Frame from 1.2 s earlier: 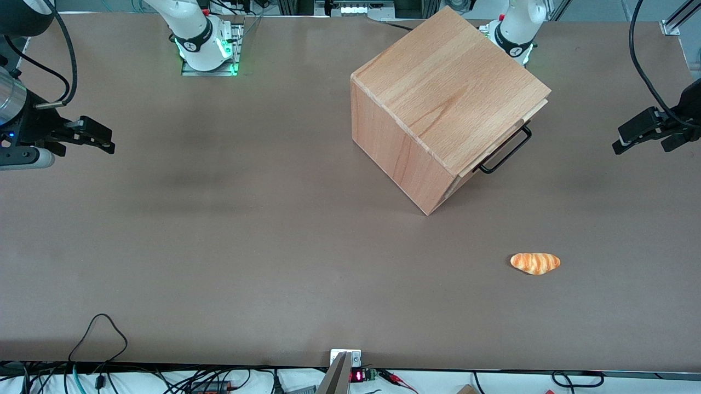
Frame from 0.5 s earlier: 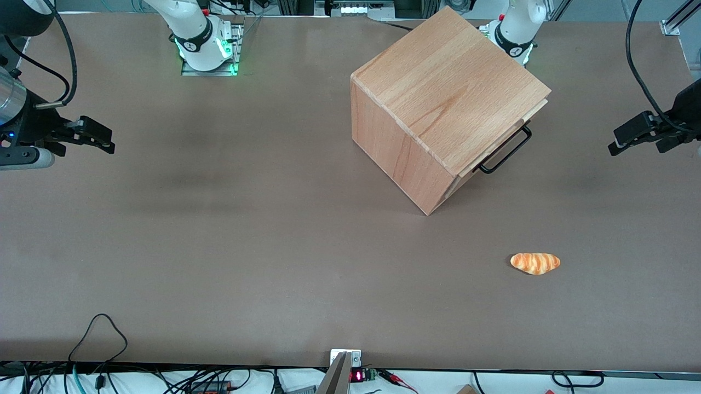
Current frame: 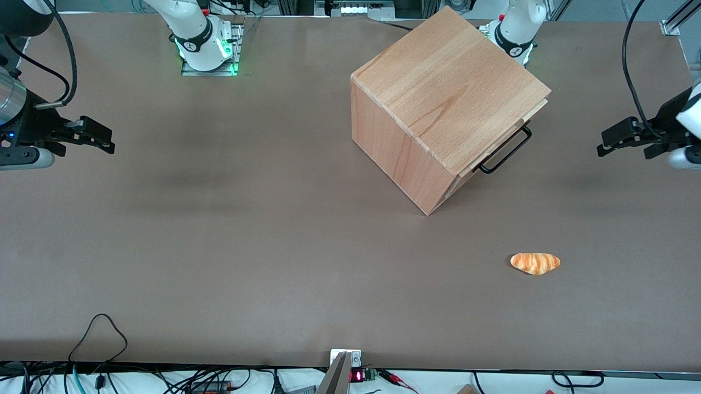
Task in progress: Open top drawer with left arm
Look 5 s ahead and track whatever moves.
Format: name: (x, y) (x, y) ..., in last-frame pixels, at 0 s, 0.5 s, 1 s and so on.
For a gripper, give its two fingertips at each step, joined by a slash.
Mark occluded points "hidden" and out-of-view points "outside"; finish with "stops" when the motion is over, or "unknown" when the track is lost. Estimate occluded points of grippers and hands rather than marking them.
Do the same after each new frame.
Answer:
wooden drawer with black handle: (456, 115) (456, 115) (456, 115) (456, 115) (456, 115) (456, 115) (458, 117) (461, 120) (470, 128) (482, 139) (494, 151)
gripper: (601, 152)/(644, 154) (573, 162)/(611, 176) (531, 157)/(564, 176) (515, 151)/(544, 171) (511, 148)/(538, 168) (509, 151)/(534, 172) (508, 154)/(532, 177) (511, 158)/(535, 181) (515, 163)/(539, 186) (535, 175)/(561, 196) (553, 182)/(582, 202)

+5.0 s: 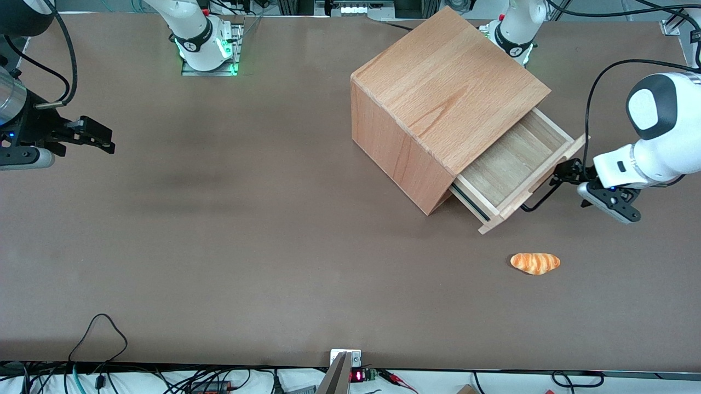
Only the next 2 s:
wooden drawer with black handle: (494, 151) (503, 159) stops
gripper: (554, 183)/(583, 202) (566, 190)/(597, 209) (577, 186)/(610, 206) (600, 158)/(636, 177) (627, 112)/(671, 119)

